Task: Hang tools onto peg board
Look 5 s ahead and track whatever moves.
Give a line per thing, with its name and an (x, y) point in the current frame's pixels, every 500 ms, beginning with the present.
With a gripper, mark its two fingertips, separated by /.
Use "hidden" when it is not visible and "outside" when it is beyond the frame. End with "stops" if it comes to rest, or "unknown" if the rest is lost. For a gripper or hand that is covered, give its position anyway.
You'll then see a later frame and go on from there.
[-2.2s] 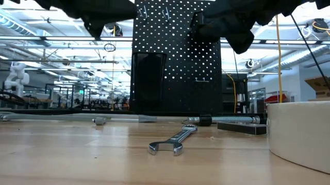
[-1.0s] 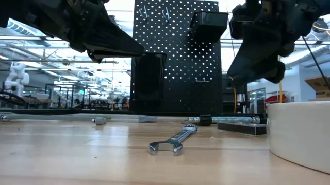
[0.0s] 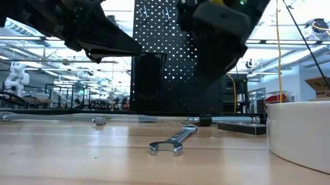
silver wrench: (176, 138) (176, 138) (176, 138) (174, 138) (168, 137) (167, 136) (170, 133) (177, 133) (184, 130) (186, 130) (188, 130)
robot's right gripper: (192, 94)/(195, 94) (190, 112)/(178, 104) (185, 107)/(169, 97) (188, 129)/(170, 117) (181, 139)/(168, 129) (171, 137)/(171, 134) (197, 136)/(196, 134) (214, 138)/(209, 134) (214, 135)/(213, 135) (210, 108)/(210, 108) (214, 107)/(211, 106)

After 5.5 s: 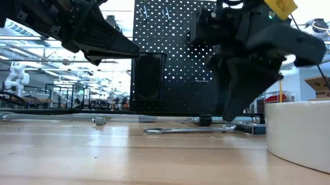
silver wrench: (190, 130) (190, 129) (190, 129) (182, 129) (182, 129) (181, 128) (179, 125) stops
robot's left gripper: (138, 54)/(137, 51) (138, 54)/(137, 51) (138, 54)/(137, 51) (138, 55)/(137, 52) (135, 63)/(134, 60) (133, 73)/(133, 71) (133, 74)/(133, 71) (126, 99)/(125, 98) (139, 107)/(146, 93) (130, 116)/(138, 99) (125, 121)/(136, 102)
robot's right gripper: (225, 120)/(218, 115) (224, 134)/(218, 130) (224, 136)/(222, 135) (207, 123)/(207, 123) (222, 117)/(222, 117) (222, 116)/(222, 116) (227, 136)/(227, 136) stops

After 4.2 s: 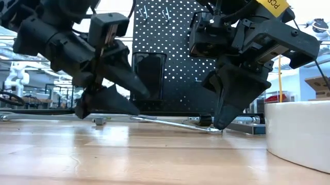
silver wrench: (177, 124) (177, 124) (177, 124) (177, 124) (176, 124) (173, 125) (172, 126) (171, 126) (171, 127) (171, 126) (168, 70)
robot's left gripper: (139, 112)/(147, 96) (129, 117)/(138, 99) (122, 126)/(132, 108) (117, 124)/(113, 127) (135, 117)/(130, 120) (153, 114)/(148, 115) (151, 132)/(144, 136) (144, 135)/(143, 136) (150, 132)/(149, 133) (151, 130)/(150, 131) (153, 76)/(152, 76)
robot's right gripper: (227, 138)/(227, 138) (227, 138)/(227, 138) (227, 138)/(227, 138) (227, 138)/(227, 138) (225, 137)/(225, 137) (218, 134)/(218, 134) (220, 135)/(220, 135) (219, 134)/(219, 134) (218, 132)/(218, 132) (223, 83)/(219, 85) (230, 59)/(227, 61)

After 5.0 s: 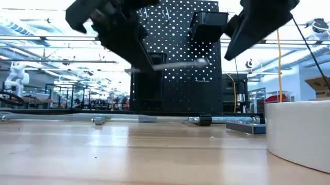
silver wrench: (168, 66) (145, 9) (128, 1) (139, 5) (131, 22) (134, 44) (136, 45) (139, 46) (140, 47) hidden hidden
robot's left gripper: (151, 73)/(151, 73) (140, 18)/(139, 18) (134, 2)/(135, 3) (129, 7)/(129, 8) (123, 18)/(122, 19) (127, 35)/(126, 35) (131, 42)/(130, 43) (140, 39)/(137, 41) (138, 39)/(133, 41) (141, 31)/(131, 38) (129, 12)/(126, 20)
robot's right gripper: (229, 57)/(227, 59) (210, 13)/(208, 17) outside outside outside outside outside/(206, 1) outside/(206, 2) (211, 4)/(209, 8) stops

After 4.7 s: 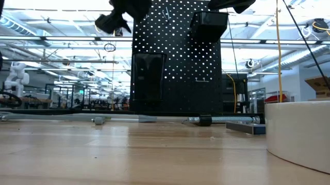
robot's left gripper: (138, 22)/(130, 31) (130, 16)/(130, 18) outside outside outside (126, 3)/outside (122, 11)/outside stops
robot's right gripper: (212, 5)/(210, 8) (211, 7)/(209, 10) (220, 15)/(218, 18) (221, 20)/(220, 23) (218, 71)/(216, 71) (200, 76)/(200, 77) (199, 76)/(201, 83) (202, 80)/(208, 91) (227, 101)/(239, 108) (233, 129)/(247, 133) (244, 139)/(251, 139)

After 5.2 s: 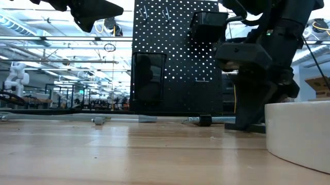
flat black box: (249, 128) (207, 87) (171, 3) (169, 12) hidden hidden (210, 2) (209, 6) (208, 9) hidden hidden
robot's left gripper: (122, 10)/outside (122, 11)/outside (131, 26)/(127, 12) outside outside outside outside outside stops
robot's right gripper: (241, 133)/(246, 133) (199, 83)/(203, 86) outside (162, 8)/(166, 15) outside outside outside (203, 7)/(207, 11) (202, 6)/(206, 11) (201, 6)/(207, 12) (199, 5)/(208, 13)

